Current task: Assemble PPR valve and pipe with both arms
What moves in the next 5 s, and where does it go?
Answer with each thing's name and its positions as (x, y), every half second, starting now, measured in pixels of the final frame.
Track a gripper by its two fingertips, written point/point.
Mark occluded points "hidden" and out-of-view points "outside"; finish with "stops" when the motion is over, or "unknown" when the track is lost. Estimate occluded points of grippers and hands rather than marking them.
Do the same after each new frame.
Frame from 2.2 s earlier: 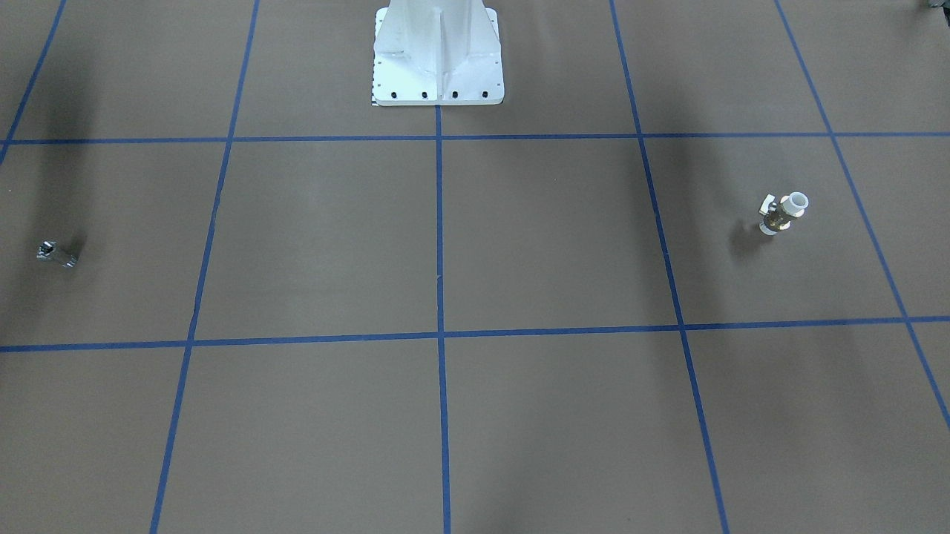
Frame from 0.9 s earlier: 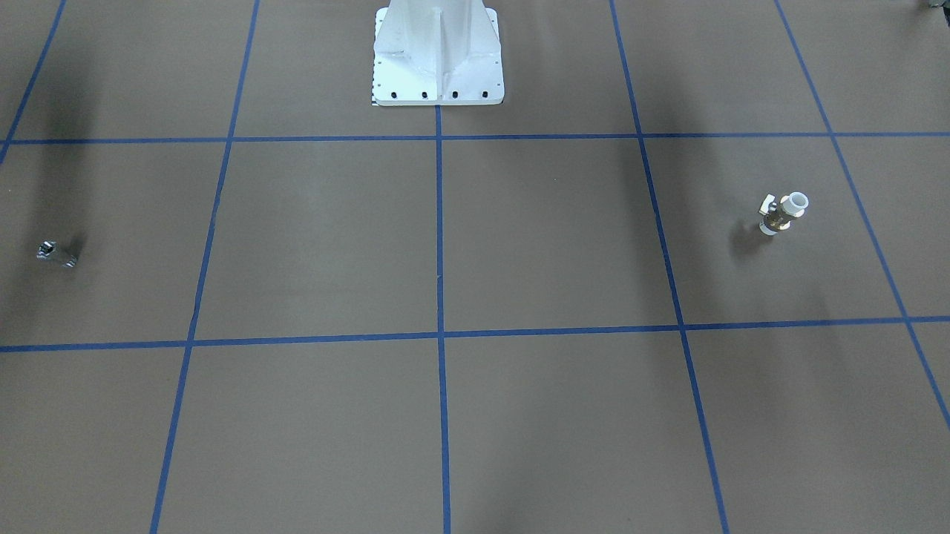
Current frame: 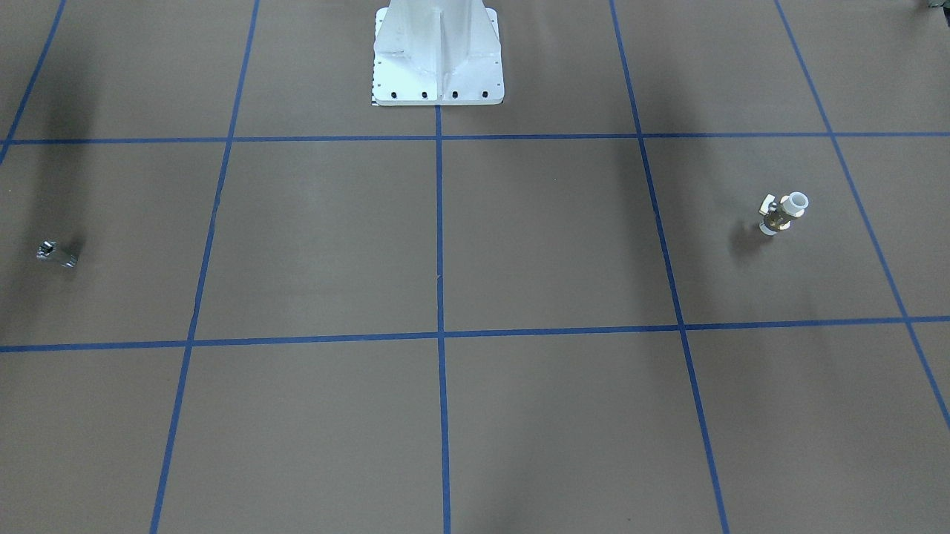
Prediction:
white and brass PPR valve: (782, 214) (782, 214) (782, 214) (782, 214) (782, 214) (782, 214) (782, 214) (782, 214) (763, 218) (718, 227) (629, 247)
robot's left gripper: outside outside outside/(925, 162) (892, 186)/(840, 184) (824, 197)/(772, 196) (820, 200)/(770, 200) (818, 200)/(772, 201) (812, 202)/(777, 202) (795, 200)/(776, 200) (760, 205)/(741, 205) (649, 221)/(628, 222)

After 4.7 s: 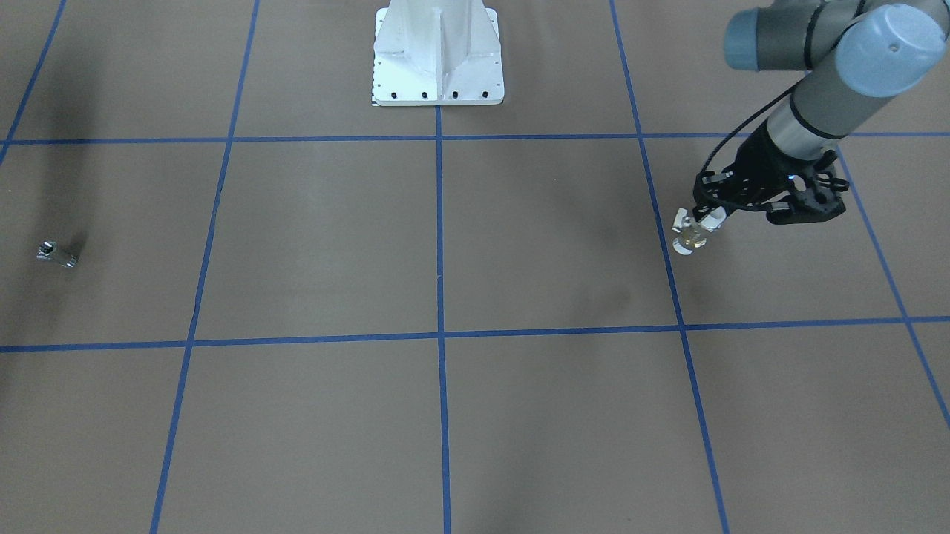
white and brass PPR valve: (696, 231) (569, 260) hidden hidden hidden hidden hidden hidden (438, 280) stops
robot's left gripper: (717, 215)/(697, 216) (588, 236)/(567, 238) (499, 266)/(477, 269) (462, 272)/(440, 276) (458, 268)/(436, 272) (453, 266)/(432, 270) (451, 267)/(431, 270) (454, 266)/(428, 271) (465, 255)/(412, 263) (542, 215)/(484, 218) (675, 192)/(616, 188)
robot's right gripper: outside outside outside outside outside outside outside outside outside outside (25, 230)/outside

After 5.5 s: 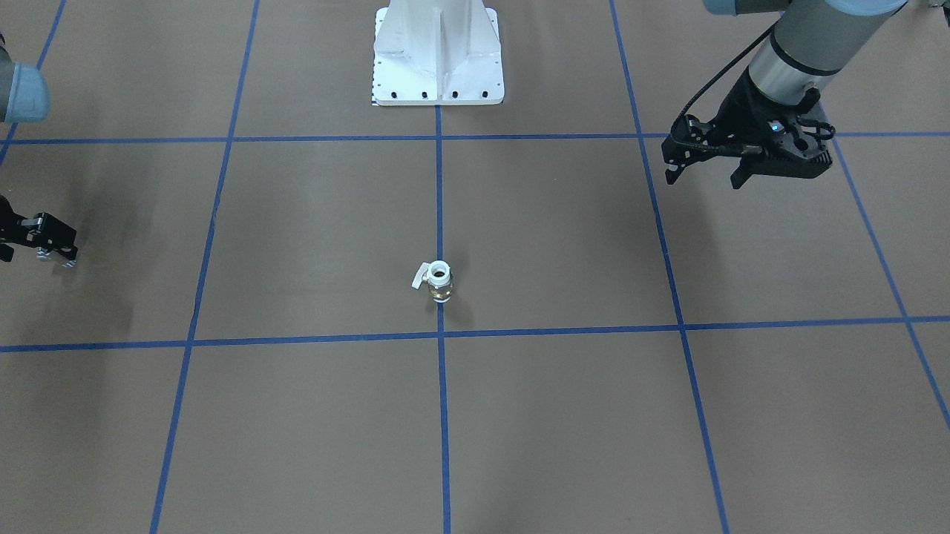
small chrome pipe fitting: (56, 254) (56, 254) (56, 254) (56, 254) (59, 254) (68, 255) (78, 256) (154, 263) (246, 261) hidden hidden
robot's left gripper: (730, 184)/(670, 179) (730, 183)/(670, 178) (728, 182)/(668, 178) (728, 181)/(668, 177) (729, 181)/(669, 177) (729, 181)/(669, 177) (728, 180)/(668, 176) (738, 178)/(677, 173) (792, 186)/(728, 177) (848, 187)/(782, 176) (853, 185)/(787, 173)
robot's right gripper: (64, 253)/(3, 256) (67, 257)/(13, 260) (65, 254)/(20, 257) (60, 249)/(16, 251) (62, 249)/(21, 251) (58, 250)/(35, 251) (60, 248)/(43, 250) (132, 260)/(114, 261) (315, 243)/(297, 242) (436, 239)/(418, 238) (449, 239)/(431, 237)

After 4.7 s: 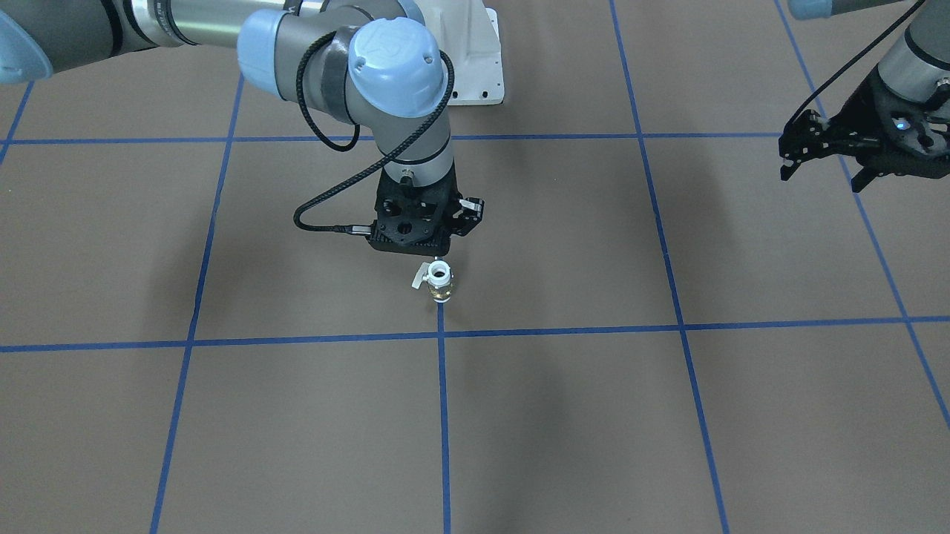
robot's right gripper: (448, 238)/(430, 236) (447, 241)/(429, 239) (444, 247)/(426, 245) (449, 255)/(431, 253) (448, 256)/(430, 254) (445, 256)/(428, 254) (443, 257)/(425, 255) stops

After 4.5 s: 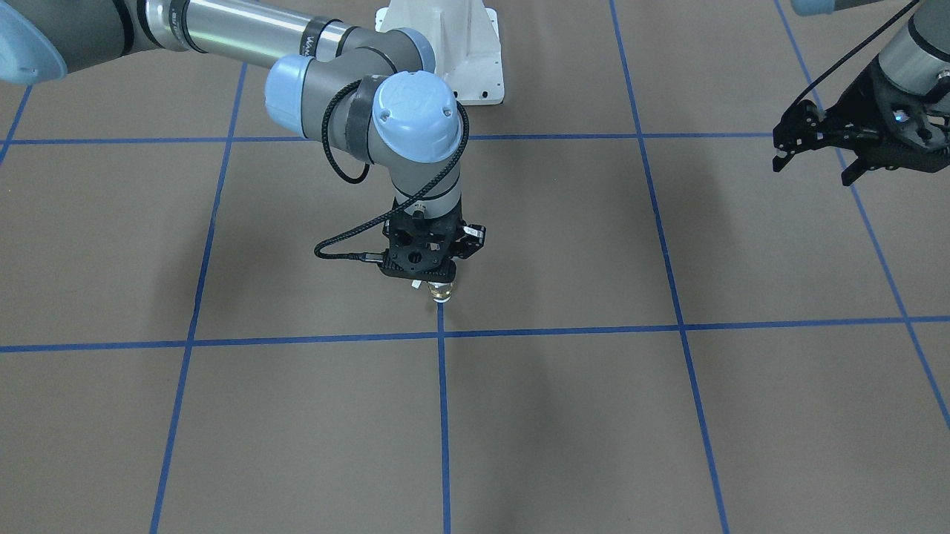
robot's left gripper: (841, 180)/(777, 167) (841, 180)/(777, 167) (839, 176)/(775, 163) (840, 173)/(776, 160) (854, 171)/(789, 158) (945, 181)/(876, 166) outside/(941, 176) outside outside outside outside
robot's right gripper: (443, 259)/(426, 257) (445, 260)/(420, 257) (456, 260)/(410, 255) (383, 242)/(324, 236) (170, 236)/(104, 238) outside outside outside outside outside outside

